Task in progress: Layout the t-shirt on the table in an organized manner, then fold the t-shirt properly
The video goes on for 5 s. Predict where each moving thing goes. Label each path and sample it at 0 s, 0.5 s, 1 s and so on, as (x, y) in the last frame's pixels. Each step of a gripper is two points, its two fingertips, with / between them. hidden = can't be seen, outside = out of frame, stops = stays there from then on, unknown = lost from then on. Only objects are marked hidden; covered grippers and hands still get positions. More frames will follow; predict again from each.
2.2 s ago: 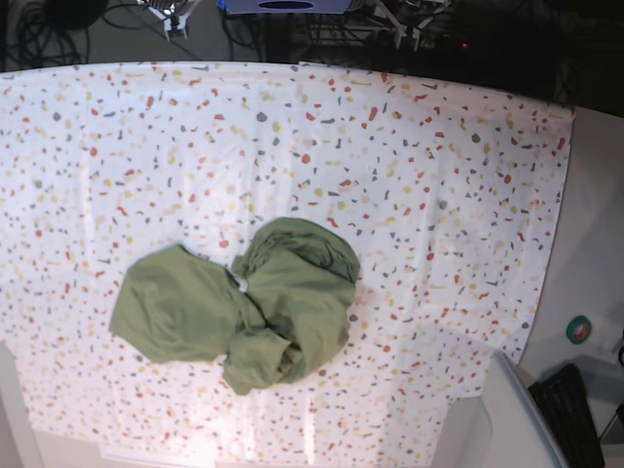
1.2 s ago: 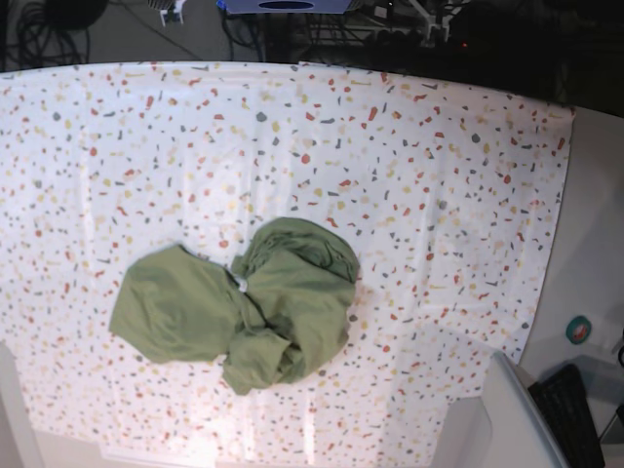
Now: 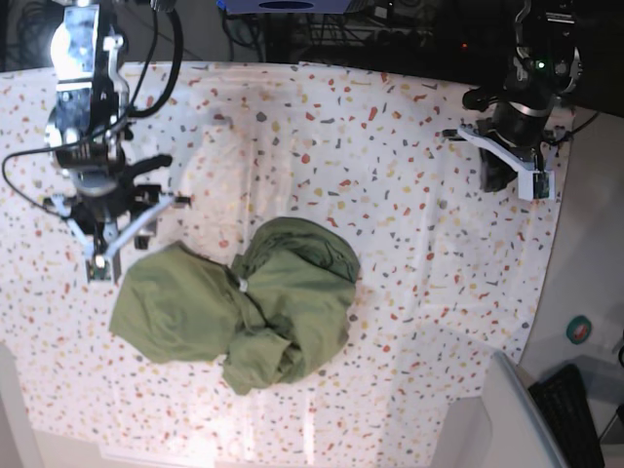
green t-shirt: (244, 305) (244, 305) (234, 300) (222, 293) (267, 242) (278, 231) (278, 231) (278, 231) (278, 231) (274, 245) (269, 262)
robot's left gripper: (493, 185)/(489, 185) (447, 243)/(431, 245) (421, 241)/(410, 242) (324, 279)/(313, 279) (378, 210)/(368, 210) (408, 204)/(396, 204) (480, 182)/(469, 185) (486, 181)/(445, 191) (458, 187)/(415, 191) (387, 213)/(356, 209) (382, 312)/(363, 310)
robot's right gripper: (137, 244)/(115, 242) (133, 298)/(100, 278) (157, 289)/(136, 276) (125, 251)/(124, 250) (95, 269)/(88, 267) (249, 254)/(206, 264) (290, 256)/(251, 265) (282, 259)/(244, 268) (222, 273)/(220, 273) (117, 318)/(115, 318) (115, 426)/(113, 426)

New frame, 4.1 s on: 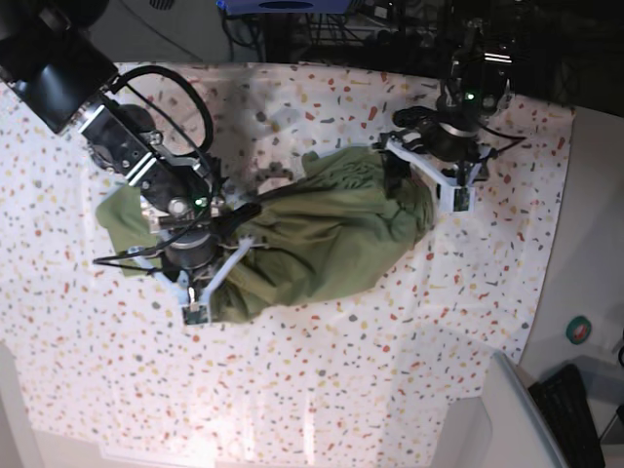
green t-shirt: (278, 231) (273, 248) (268, 266) (262, 272) (253, 249) (253, 249) (253, 242) (252, 227) (251, 212) (251, 206) (251, 206)
robot's left gripper: (438, 194)/(395, 195) (386, 228)/(363, 225) (382, 315)/(358, 313) (554, 231)/(522, 243) (528, 224)/(496, 232) (522, 204)/(489, 211) (521, 201)/(488, 208) (480, 239)/(446, 243) (548, 247)/(517, 258) (551, 210)/(522, 216) (546, 166)/(516, 171)
robot's right gripper: (202, 288)/(200, 288) (110, 334)/(108, 333) (122, 446)/(119, 446) (209, 179)/(207, 180) (212, 137)/(175, 144) (161, 245)/(127, 245) (175, 232)/(162, 233) (218, 184)/(217, 185) (258, 90)/(257, 90) (248, 159)/(228, 167) (326, 309)/(288, 320)

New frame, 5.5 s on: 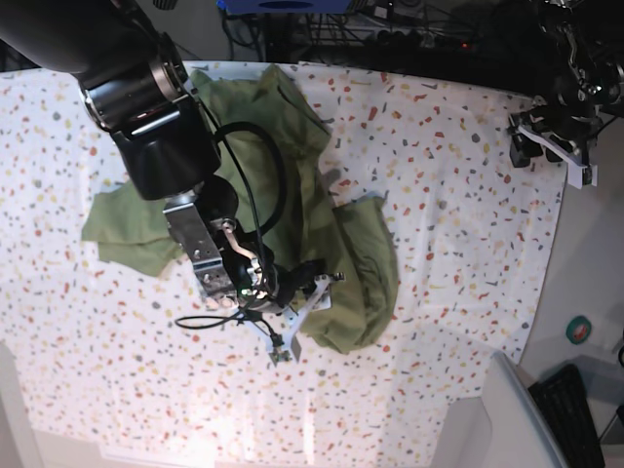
green t-shirt: (251, 206) (258, 204) (265, 203) (271, 192) (277, 181) stops
robot's left gripper: (547, 160)/(517, 164) (548, 159)/(518, 164) (584, 161)/(556, 170) (597, 161)/(568, 167) (456, 241)/(414, 231) (367, 277)/(334, 254) (351, 263)/(320, 240) (375, 281)/(342, 261) (370, 262)/(338, 242) (356, 267)/(350, 264) (415, 277)/(414, 277)
robot's right gripper: (316, 307)/(281, 311) (326, 302)/(316, 301) (417, 227)/(416, 228) (458, 175)/(442, 186) (194, 257)/(166, 252) (149, 232)/(123, 225) (152, 230)/(126, 223) (149, 220)/(124, 211) (149, 220)/(124, 212) (149, 221)/(124, 212) (150, 212)/(125, 204)

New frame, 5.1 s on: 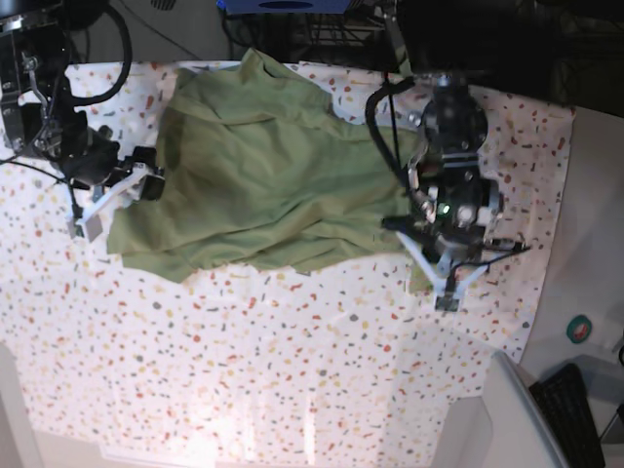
green t-shirt: (277, 181) (283, 177) (241, 216) (228, 226) (247, 214) (237, 220) (227, 227) (221, 299) (217, 392) (230, 366) (237, 271)
robot's left gripper: (444, 263)/(443, 263) (516, 129)/(515, 129) (445, 228)/(444, 229) (446, 216)/(445, 217) (483, 164)/(482, 165) (483, 164)/(482, 165) (486, 180)/(485, 180) (432, 329)/(430, 330) outside (427, 308)/(426, 308) (438, 192)/(437, 192)
robot's right gripper: (154, 203)/(129, 196) (173, 185)/(172, 185) (104, 276)/(103, 276) (73, 311)/(72, 311) (131, 153)/(112, 142) (149, 134)/(122, 120) (109, 142)/(109, 142) (36, 313)/(36, 313) outside (27, 300)/(27, 300) (59, 160)/(59, 160)

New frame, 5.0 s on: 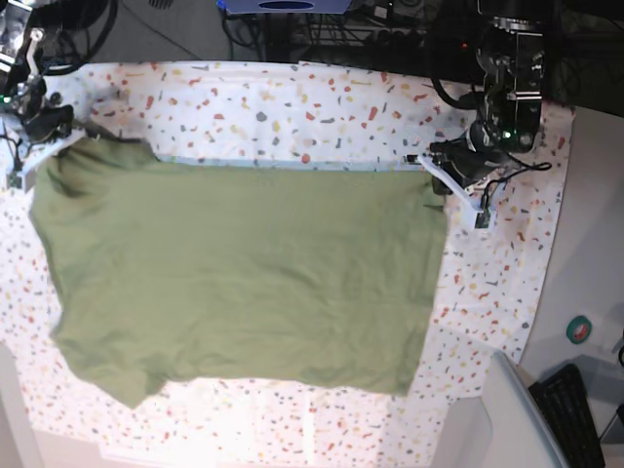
green t-shirt: (237, 271) (247, 233) (250, 239) (251, 248) (252, 252) (252, 254) (252, 254) (252, 253) (254, 252) (262, 227) (272, 185)
robot's left gripper: (438, 192)/(437, 192) (465, 151)/(464, 151) (456, 190)/(455, 190) (459, 209)/(458, 209) (459, 224)/(458, 225) (459, 228)/(457, 228) (520, 211)/(477, 239) (482, 160)/(451, 191) (448, 193)/(429, 216) (439, 180)/(438, 181) (461, 126)/(460, 127)
robot's right gripper: (59, 160)/(59, 160) (62, 134)/(62, 134) (73, 194)/(73, 194) (77, 228)/(77, 228) (80, 246)/(80, 246) (90, 255)/(67, 247) (51, 232)/(28, 210) (60, 170)/(55, 141) (55, 204)/(54, 175) (58, 174)/(58, 172) (70, 106)/(69, 104)

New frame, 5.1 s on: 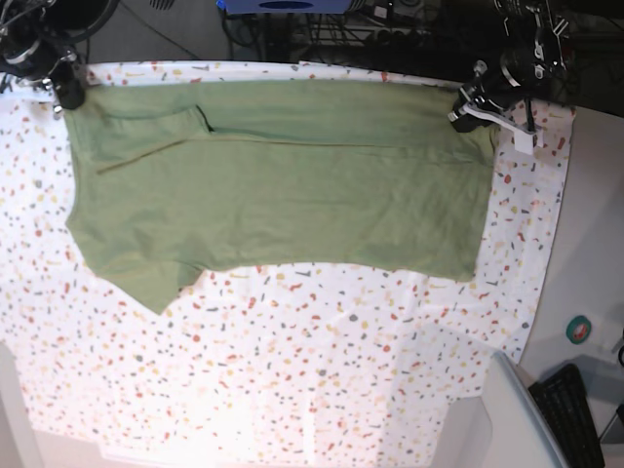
robot's left gripper: (461, 126)/(460, 126) (496, 122)/(464, 142) (523, 198)/(485, 211) (495, 203)/(483, 205) (495, 210)/(487, 211) (511, 239)/(474, 250) (475, 276)/(435, 286) (480, 270)/(453, 276) (495, 264)/(455, 273) (494, 262)/(457, 270) (467, 269)/(445, 272)
robot's right gripper: (69, 105)/(69, 104) (61, 104)/(54, 83) (59, 240)/(38, 226) (91, 292)/(61, 280) (108, 281)/(76, 273) (105, 278)/(103, 278) stops

